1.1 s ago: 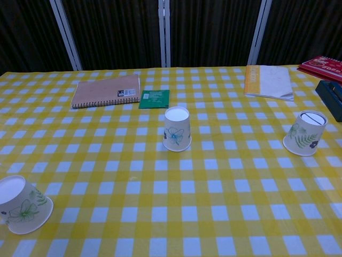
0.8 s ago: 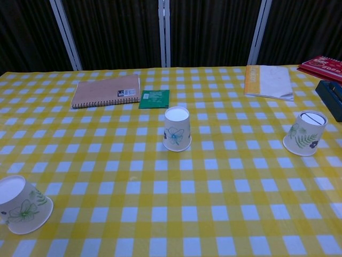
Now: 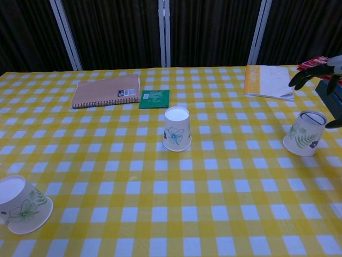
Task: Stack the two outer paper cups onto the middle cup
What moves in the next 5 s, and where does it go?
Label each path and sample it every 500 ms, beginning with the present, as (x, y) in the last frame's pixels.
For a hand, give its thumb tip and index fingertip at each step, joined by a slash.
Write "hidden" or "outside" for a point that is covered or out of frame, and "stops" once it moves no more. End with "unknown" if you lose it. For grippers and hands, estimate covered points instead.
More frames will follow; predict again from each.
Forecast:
paper cup with fern print: (305, 134) (305, 134) (304, 133) (268, 104) (209, 88) (182, 97) (178, 105) (177, 118) (177, 124) stops
right robot hand: (326, 126)/(290, 85) (316, 132)/(287, 101) (312, 129)/(293, 113) (277, 99)/(259, 83) (216, 81)/(198, 66) (186, 91)/(171, 76) (181, 95)/(164, 78) (183, 96)/(159, 73) (214, 89)/(183, 55) (309, 74)/(269, 22) outside

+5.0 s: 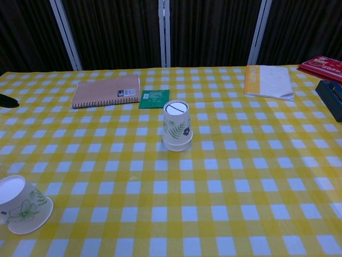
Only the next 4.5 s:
paper cup with green flower print: (22, 205) (22, 205) (22, 201) (32, 168) (81, 89) (149, 72) (170, 89) (172, 97) (177, 120) (177, 120)
left robot hand: (0, 147)/(18, 105) (0, 185)/(49, 146) (1, 206)/(51, 175) (15, 173)/(43, 154) (70, 92)/(92, 74) (141, 73)/(162, 58) (165, 89)/(184, 75) (166, 95)/(191, 76) (162, 97)/(204, 58) (145, 88)/(185, 39)

